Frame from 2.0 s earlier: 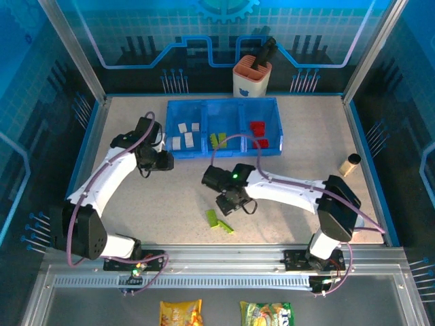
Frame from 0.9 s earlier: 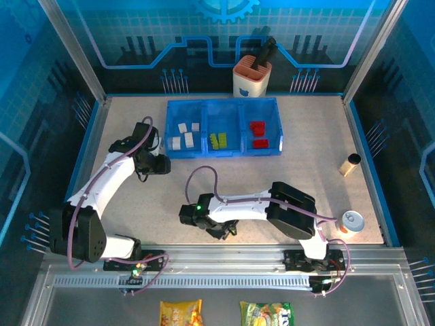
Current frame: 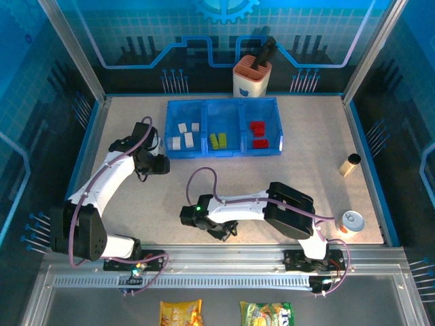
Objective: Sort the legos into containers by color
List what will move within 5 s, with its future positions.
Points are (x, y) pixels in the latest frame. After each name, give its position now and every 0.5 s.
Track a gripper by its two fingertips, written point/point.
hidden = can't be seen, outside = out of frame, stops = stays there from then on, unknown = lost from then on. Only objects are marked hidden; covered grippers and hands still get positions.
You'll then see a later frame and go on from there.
green lego brick: (226, 227) hidden hidden hidden hidden hidden (215, 132) (214, 133) hidden hidden (214, 133)
robot's right gripper: (232, 229)/(234, 226) (228, 222)/(230, 220) (223, 196)/(225, 194) (220, 156)/(223, 155) (226, 138)/(229, 137) (222, 141)/(226, 140) (215, 135)/(220, 134) (213, 132)/(220, 131) (214, 140)/(221, 139) (219, 169)/(226, 165) (214, 198)/(218, 190)

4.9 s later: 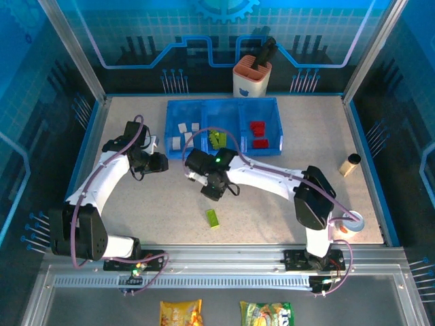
green lego brick: (212, 218) (212, 218) (212, 218) (211, 219) (211, 219) (211, 215) (212, 195) (215, 163) (219, 141) (222, 134) (222, 138)
robot's right gripper: (214, 194)/(218, 186) (208, 214)/(216, 207) (208, 219)/(220, 213) (207, 222)/(217, 217) (208, 221)/(215, 219) (209, 220)/(216, 217) (209, 200)/(216, 197) (211, 164)/(218, 163) (216, 142)/(223, 141) (217, 135)/(224, 134) (218, 139)/(225, 139)

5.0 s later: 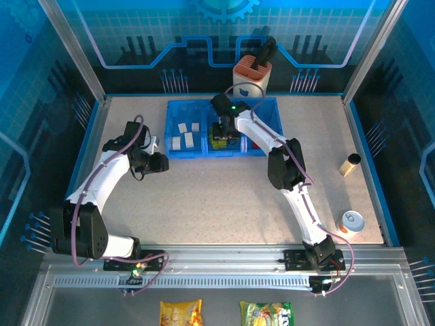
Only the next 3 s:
robot's left gripper: (157, 169)/(166, 168) (157, 169)/(166, 168) (157, 169)/(167, 167) (154, 169)/(168, 166) (146, 169)/(168, 162) (136, 167)/(159, 162) (140, 155)/(163, 154)
robot's right gripper: (218, 139)/(225, 139) (217, 137)/(226, 137) (226, 128)/(237, 127) (271, 143)/(285, 144) (287, 161)/(311, 165) (292, 165)/(316, 166) (285, 154)/(309, 153)

